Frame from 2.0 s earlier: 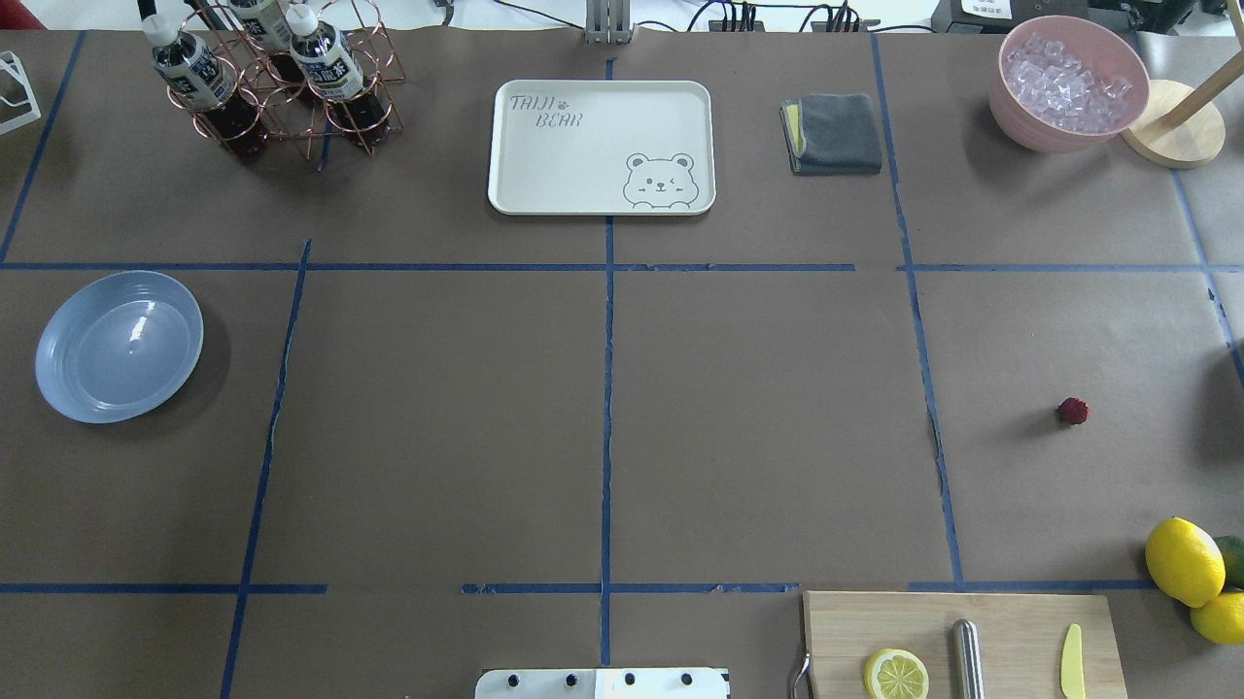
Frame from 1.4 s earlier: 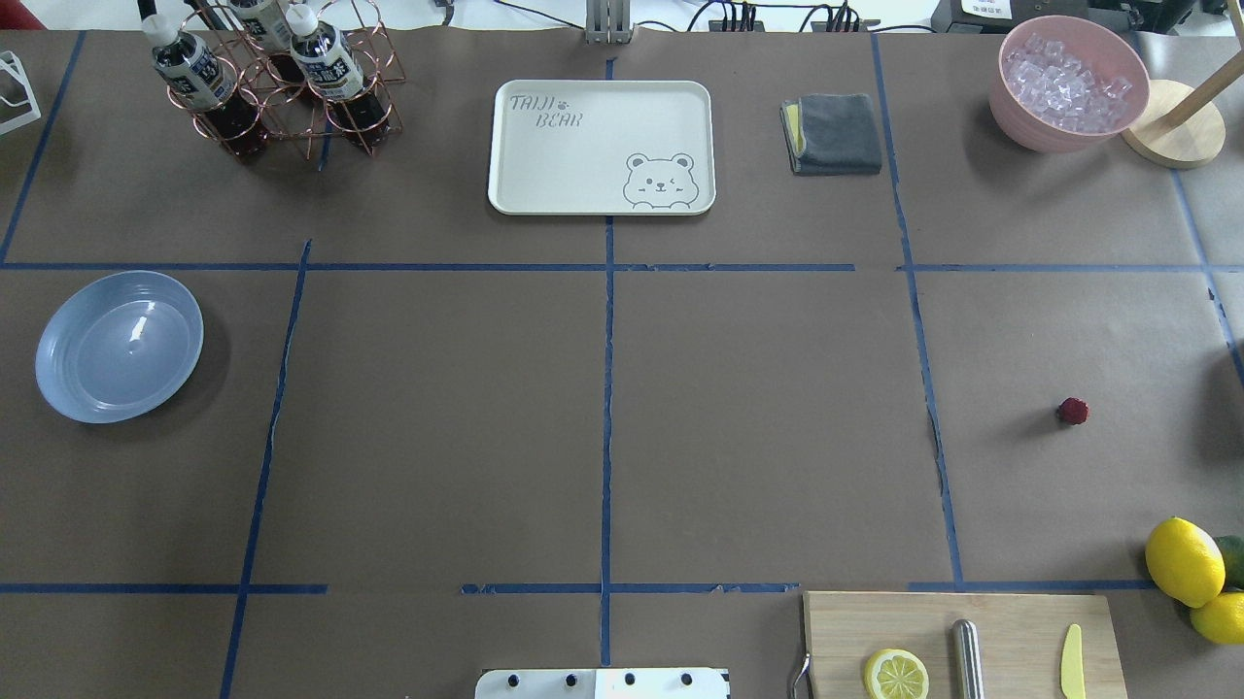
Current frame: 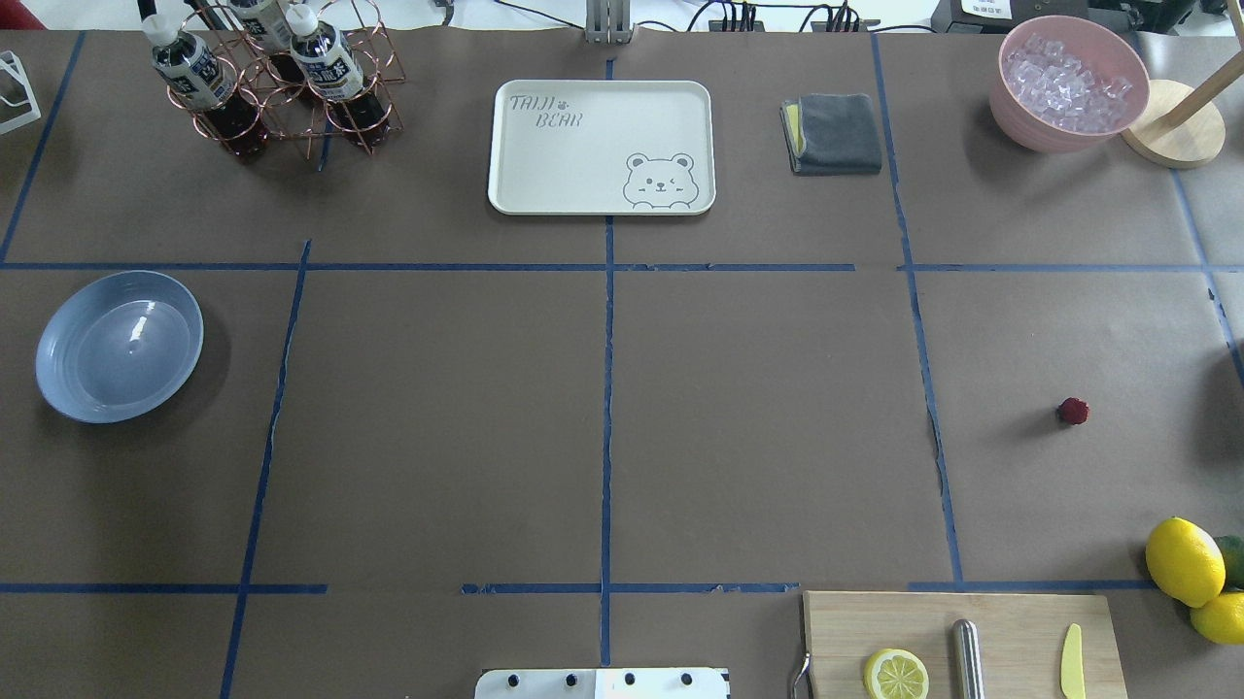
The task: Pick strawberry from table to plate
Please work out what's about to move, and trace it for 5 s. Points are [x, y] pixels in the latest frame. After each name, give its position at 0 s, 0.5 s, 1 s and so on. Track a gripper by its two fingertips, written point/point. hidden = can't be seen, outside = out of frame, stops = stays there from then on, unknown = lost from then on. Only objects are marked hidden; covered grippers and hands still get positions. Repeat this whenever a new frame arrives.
blue plate: [121, 346] [121, 346] [132, 346] [204, 344] [423, 336] [559, 349] [612, 382] [616, 391] [612, 396] stops
robot's left gripper: outside/[11, 327] [37, 352]/[72, 363] [64, 362]/[83, 366] [125, 326]/[128, 326] [313, 297]/[316, 296] [540, 386]/[543, 385] [550, 398]/[553, 397] [537, 396]/[540, 395] [532, 398]/[542, 396] [492, 375]/[534, 373] [333, 258]/[404, 271]

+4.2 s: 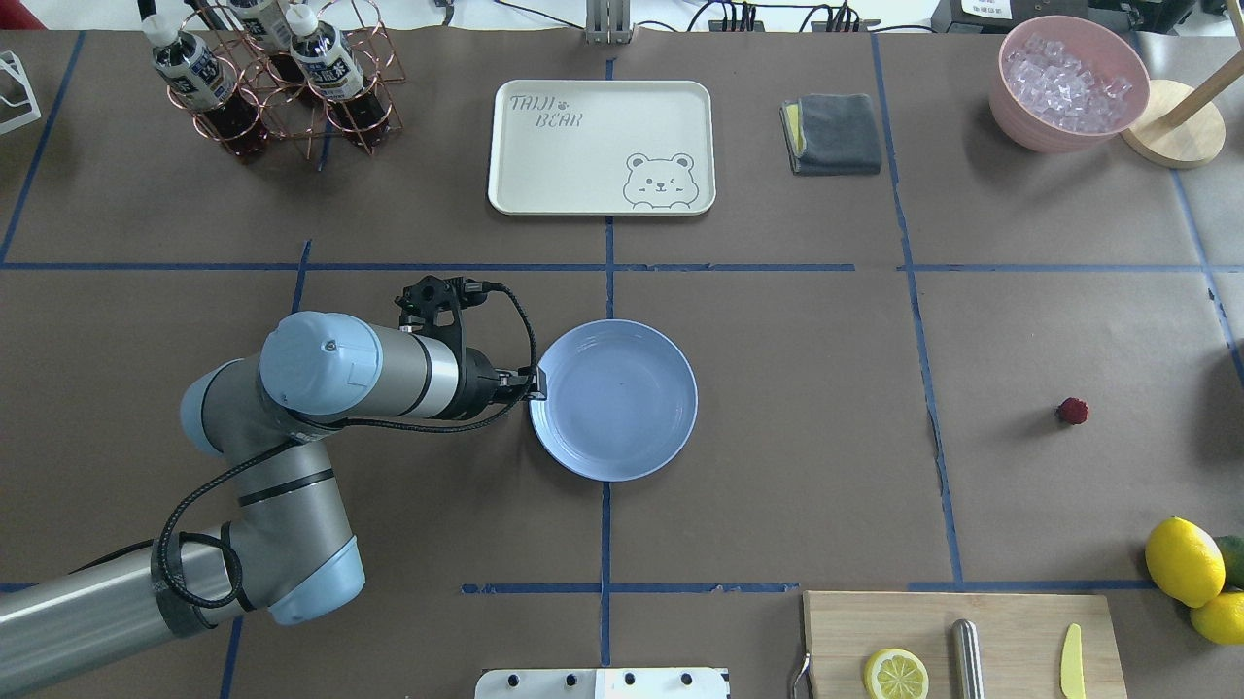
robot's left gripper: [522, 396]/[546, 393] [436, 334]/[500, 337] [205, 198]/[276, 222] outside outside outside outside stops
robot's right gripper: outside outside outside [1186, 244]/[1240, 221] [1088, 276]/[1151, 256] [1057, 342]/[1122, 321] [1047, 381]/[1108, 357] [1043, 412]/[1097, 388] [1045, 413]/[1073, 400] [983, 374]/[1003, 365] [807, 338]/[830, 333]

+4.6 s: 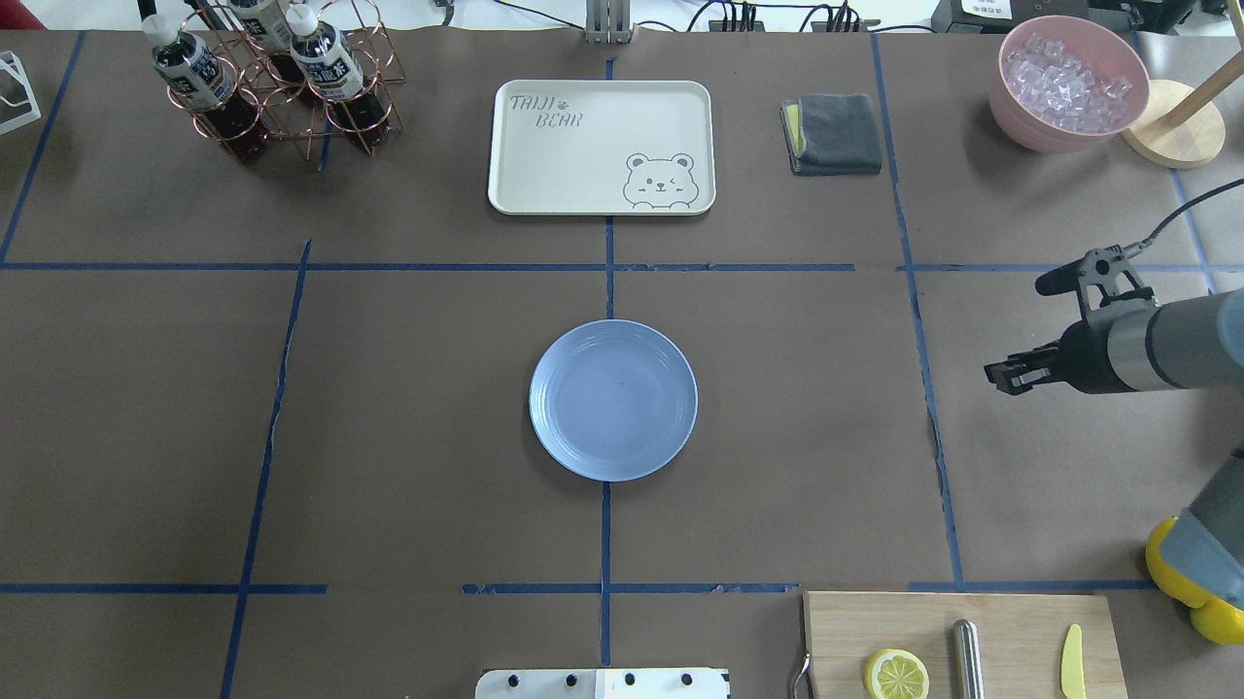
robot's right gripper: [941, 357]/[962, 349] [746, 342]/[770, 337] [603, 380]/[627, 377] [586, 401]/[610, 397] [595, 394]/[619, 390] [590, 387]/[630, 380] [651, 304]/[721, 287] [919, 187]/[985, 156] [1206, 228]/outside outside outside

